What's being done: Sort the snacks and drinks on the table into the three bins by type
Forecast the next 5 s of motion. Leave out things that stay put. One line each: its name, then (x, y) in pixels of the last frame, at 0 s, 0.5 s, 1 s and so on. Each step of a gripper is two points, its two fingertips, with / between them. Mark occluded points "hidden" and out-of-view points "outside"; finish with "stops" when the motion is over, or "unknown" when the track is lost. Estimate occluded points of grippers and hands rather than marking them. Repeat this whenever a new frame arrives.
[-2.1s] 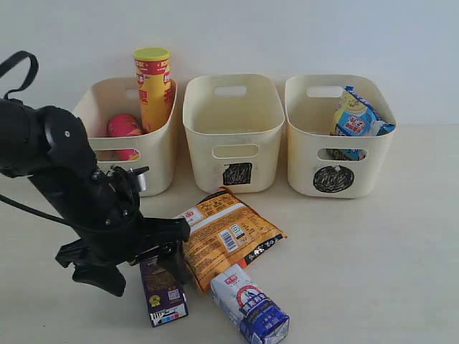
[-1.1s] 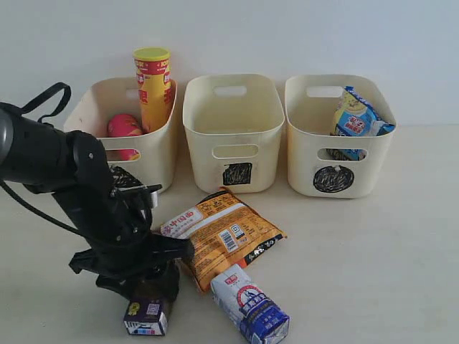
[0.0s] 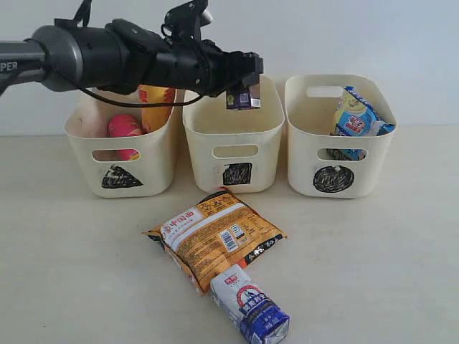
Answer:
purple drink carton: (243, 85) (245, 115) (244, 150) (244, 158) stops
blue and white milk carton: (250, 305) (250, 305) (250, 305) (250, 305) (250, 305) (250, 305) (250, 305) (250, 305) (253, 221) (259, 82) (252, 44)
robot's left gripper: (237, 79)/(259, 75) (236, 101)/(263, 99) (252, 81)/(254, 82) (219, 98)/(220, 100) (230, 219)/(228, 223) (243, 283)/(231, 302) (283, 281)/outside (274, 288)/outside (265, 281)/(252, 315) (286, 59)/(309, 85) (244, 24)/(274, 24)

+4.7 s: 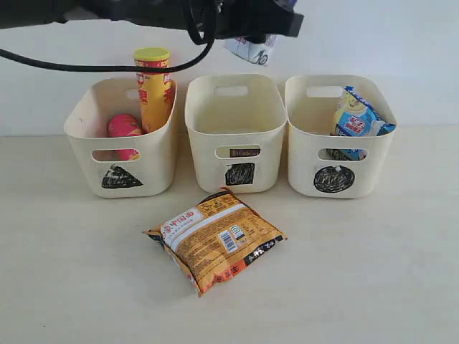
blue and white milk carton: (262, 26) (245, 57) (237, 103) (238, 142) stops
orange noodle packet: (217, 239) (217, 239) (217, 239) (217, 239) (217, 239) (217, 239) (217, 239) (217, 239) (217, 239) (217, 239) (230, 239)
robot's left gripper: (259, 9)/(291, 19) (238, 57)/(265, 56) (229, 102)/(254, 103) (213, 94)/(255, 94) (225, 85)/(228, 85) (203, 113)/(206, 113) (181, 168)/(182, 167) (142, 200)/(143, 199) (125, 243)/(140, 211) (125, 249)/(150, 211) (165, 241)/(193, 210)

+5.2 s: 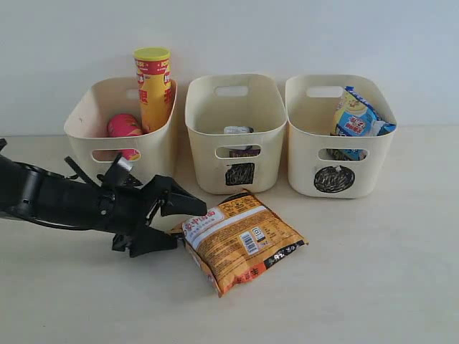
orange noodle packet: (238, 240) (239, 240) (240, 239) (238, 239) (209, 242) (179, 246) (172, 249) (175, 248) (201, 242) (182, 238) (167, 231)
robot's left gripper: (178, 244)/(205, 213) (180, 244)/(206, 215) (181, 237)/(205, 204) (195, 230)/(200, 224) (169, 232)/(170, 231) (121, 231)/(125, 227) (106, 269)/(136, 240) (131, 267)/(161, 231) (153, 265)/(172, 236) (127, 242)/(129, 240) (128, 221)/(130, 219)

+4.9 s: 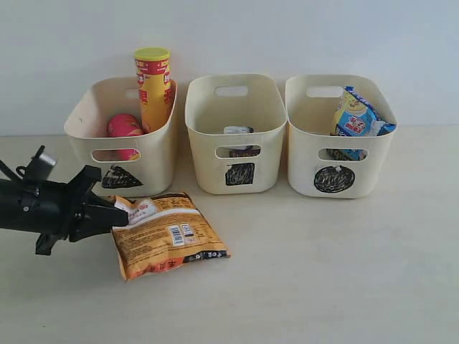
orange noodle packet: (166, 234) (171, 218) (165, 211) (169, 181) (218, 122) (278, 73) (319, 58) (334, 72) (338, 100) (341, 124) (341, 124)
robot's left gripper: (126, 222)/(127, 220) (140, 195)/(140, 193) (145, 175)/(145, 172) (142, 149)/(143, 146) (208, 69)/(209, 66) (283, 7)/(285, 4) outside (339, 25)/(341, 23) (335, 60)/(343, 52) (348, 59)/(355, 50) outside

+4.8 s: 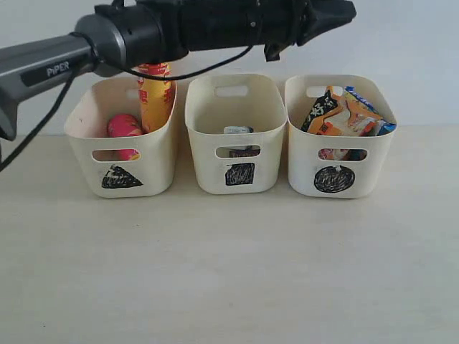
robot's left gripper: (356, 9)/(358, 6) outside (276, 9)/(278, 7) outside outside outside outside outside outside stops

